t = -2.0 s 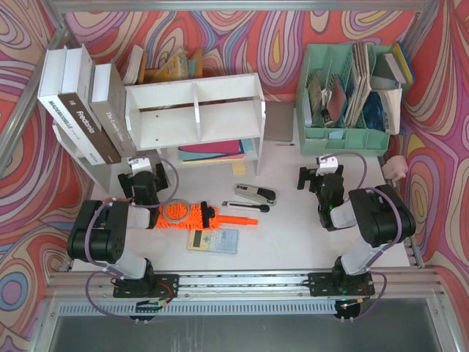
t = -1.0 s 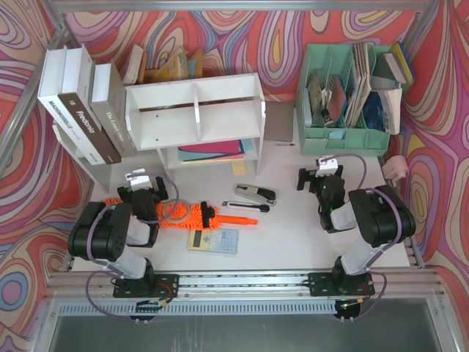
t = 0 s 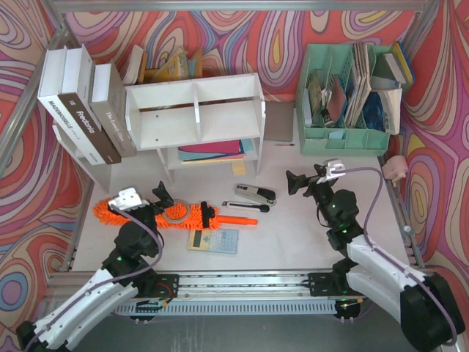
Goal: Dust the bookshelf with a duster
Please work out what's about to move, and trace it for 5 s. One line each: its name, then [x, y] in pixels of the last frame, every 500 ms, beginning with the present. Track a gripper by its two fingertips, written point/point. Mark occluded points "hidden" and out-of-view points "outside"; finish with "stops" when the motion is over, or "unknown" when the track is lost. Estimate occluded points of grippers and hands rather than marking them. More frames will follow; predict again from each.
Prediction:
roll of tape: [176, 211] [176, 211] [176, 211] [176, 211] [176, 211] [176, 211] [176, 211] [176, 212] [175, 215] [171, 222] [169, 233]
robot's left gripper: [133, 190]/[160, 181] [132, 206]/[155, 192] [143, 212]/[167, 200] [158, 223]/[176, 211] [160, 223]/[172, 213] [161, 224]/[170, 216] [162, 222]/[169, 216] [165, 220]/[170, 216] [164, 221]/[167, 218] [160, 226]/[163, 224] [160, 241]/[162, 239]
robot's right gripper: [289, 170]/[313, 164] [284, 173]/[307, 173] [283, 178]/[305, 178] [282, 179]/[304, 180] [281, 181]/[303, 181] [280, 183]/[302, 183] stops

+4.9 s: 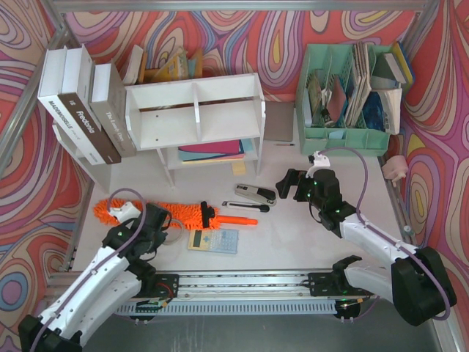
roll of tape: [169, 232] [168, 242] [169, 246] stops
robot's left gripper: [160, 239]/[162, 237] [158, 251]/[160, 249] [155, 255]/[164, 245] [146, 232]/[165, 214] [140, 215]/[164, 202] [134, 208]/[161, 198] [140, 208]/[167, 200] stops
robot's right gripper: [277, 184]/[299, 184] [277, 184]/[298, 184] [276, 183]/[297, 182] [263, 181]/[283, 179] [238, 195]/[259, 190] [226, 195]/[247, 192] [213, 203]/[224, 200] [211, 207]/[220, 205] [209, 210]/[216, 208] [208, 209]/[213, 208] [208, 210]/[211, 210]

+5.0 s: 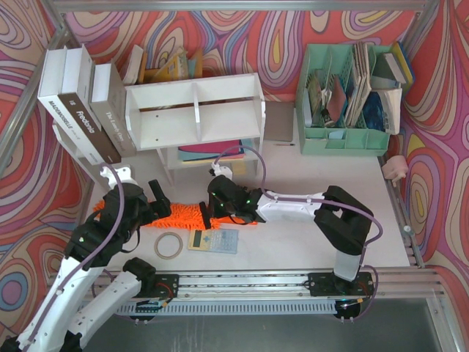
black clip: [207, 215] [211, 210] [231, 214] [253, 221] [263, 228] [265, 232] [262, 232] stops
robot's right gripper: [208, 210]/[210, 210] [209, 206]/[211, 205] [230, 211]/[232, 210] [252, 217]/[254, 217] [262, 224]/[264, 224] [265, 228]/[267, 228] [262, 228]/[273, 228] [246, 216]/[265, 210] [223, 217]/[239, 199] [207, 218]/[218, 197] [200, 219]/[208, 200]

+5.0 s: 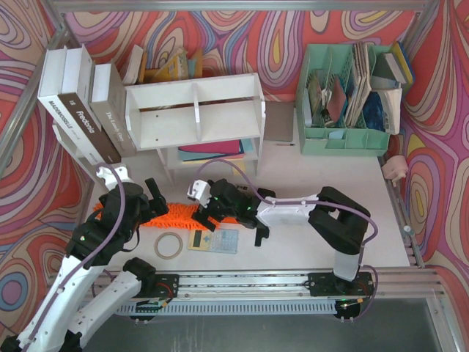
orange fluffy duster: [171, 216] [171, 215] [171, 213] [171, 213] [171, 213] [171, 213] [171, 213] [169, 213] [166, 217] [163, 220] [161, 220]
robot's left gripper: [136, 208]/[163, 199] [136, 208]/[163, 199] [136, 208]/[163, 199] [136, 208]/[163, 199] [136, 208]/[163, 199] [131, 211]/[157, 199] [133, 225]/[152, 204] [145, 233]/[158, 211] [155, 225]/[162, 204] [154, 226]/[160, 208] [151, 220]/[154, 208]
robot's right gripper: [200, 219]/[208, 200] [198, 221]/[206, 203] [199, 218]/[205, 204] [199, 221]/[205, 206] [201, 218]/[204, 208] [199, 218]/[202, 209] [197, 218]/[200, 209] [195, 218]/[197, 210] [193, 222]/[195, 214] [192, 225]/[194, 217] [191, 226]/[192, 219]

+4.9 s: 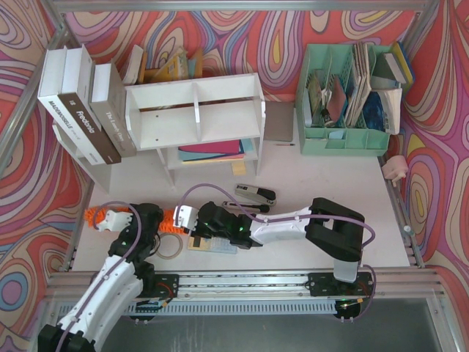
orange fluffy duster: [161, 221] [158, 219] [154, 220] [150, 219] [149, 217] [149, 216] [149, 214] [148, 215] [151, 211] [158, 210] [154, 199]
robot's left gripper: [152, 222]/[155, 208] [149, 216]/[149, 213] [143, 214]/[143, 214] [140, 215]/[140, 214] [138, 208]/[138, 208] [141, 209]/[141, 209] [142, 208]/[142, 208] [140, 210]/[140, 210] [124, 221]/[126, 200] [73, 215]/[90, 188] [33, 237]/[51, 208]
robot's right gripper: [191, 226]/[193, 219] [188, 228]/[190, 221] [183, 227]/[188, 212] [202, 236]/[207, 218] [206, 243]/[211, 225] [206, 240]/[210, 225] [204, 237]/[208, 224] [203, 233]/[206, 227] [207, 229]/[209, 222] [217, 233]/[219, 225] [216, 216]/[218, 209]

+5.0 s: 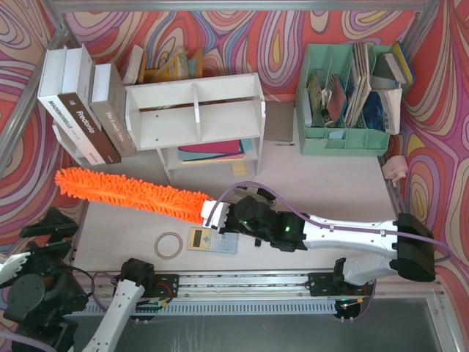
orange fluffy duster: [153, 199] [144, 164] [145, 166] [148, 164] [152, 164] [156, 167] [156, 168] [158, 168] [156, 164] [154, 159] [159, 158]
robot's left gripper: [33, 237]/[51, 208] [58, 228]/[80, 204] [68, 222]/[92, 201] [67, 223]/[90, 202] [67, 222]/[91, 201] [68, 221]/[91, 200] [69, 220]/[93, 199] [70, 219]/[94, 198] stops
robot's right gripper: [215, 215]/[217, 207] [211, 184]/[214, 176] [212, 185]/[215, 178] [212, 182]/[214, 175] [220, 177]/[223, 169] [221, 186]/[224, 178] [221, 188]/[223, 180] [223, 185]/[226, 178] [221, 189]/[224, 181] [220, 186]/[222, 178] [227, 185]/[230, 177]

